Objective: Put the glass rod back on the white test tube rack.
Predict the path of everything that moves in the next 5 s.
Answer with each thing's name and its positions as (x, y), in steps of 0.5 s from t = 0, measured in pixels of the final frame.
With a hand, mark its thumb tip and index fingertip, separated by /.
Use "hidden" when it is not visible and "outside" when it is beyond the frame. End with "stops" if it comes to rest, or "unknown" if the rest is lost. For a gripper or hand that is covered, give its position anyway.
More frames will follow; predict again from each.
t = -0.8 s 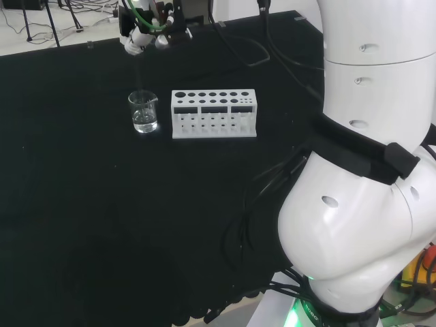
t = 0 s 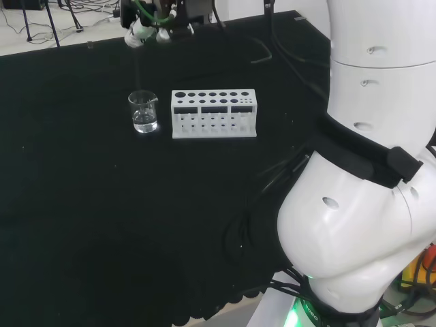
clear glass rod: (138, 78) (144, 58) (167, 45) (192, 43) (216, 41) (218, 43) (210, 48) (208, 52) (210, 54) (213, 57) (214, 64)
white and black robot hand: (134, 44)/(130, 37) (140, 24)/(136, 18) (163, 12)/(159, 7) (190, 11)/(185, 6) (216, 9)/(212, 4) (219, 11)/(214, 6) (210, 16)/(206, 10) (208, 19)/(204, 13) (210, 22)/(207, 16) (213, 25)/(209, 18) (214, 31)/(210, 25)

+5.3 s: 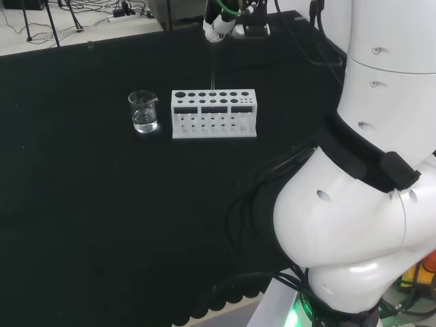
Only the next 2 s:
clear glass rod: (213, 71) (214, 82) (213, 84) (214, 86) (216, 86)
white and black robot hand: (213, 39)/(208, 32) (215, 50)/(210, 43) (215, 52)/(209, 45) (217, 54)/(209, 40) (215, 49)/(205, 33)

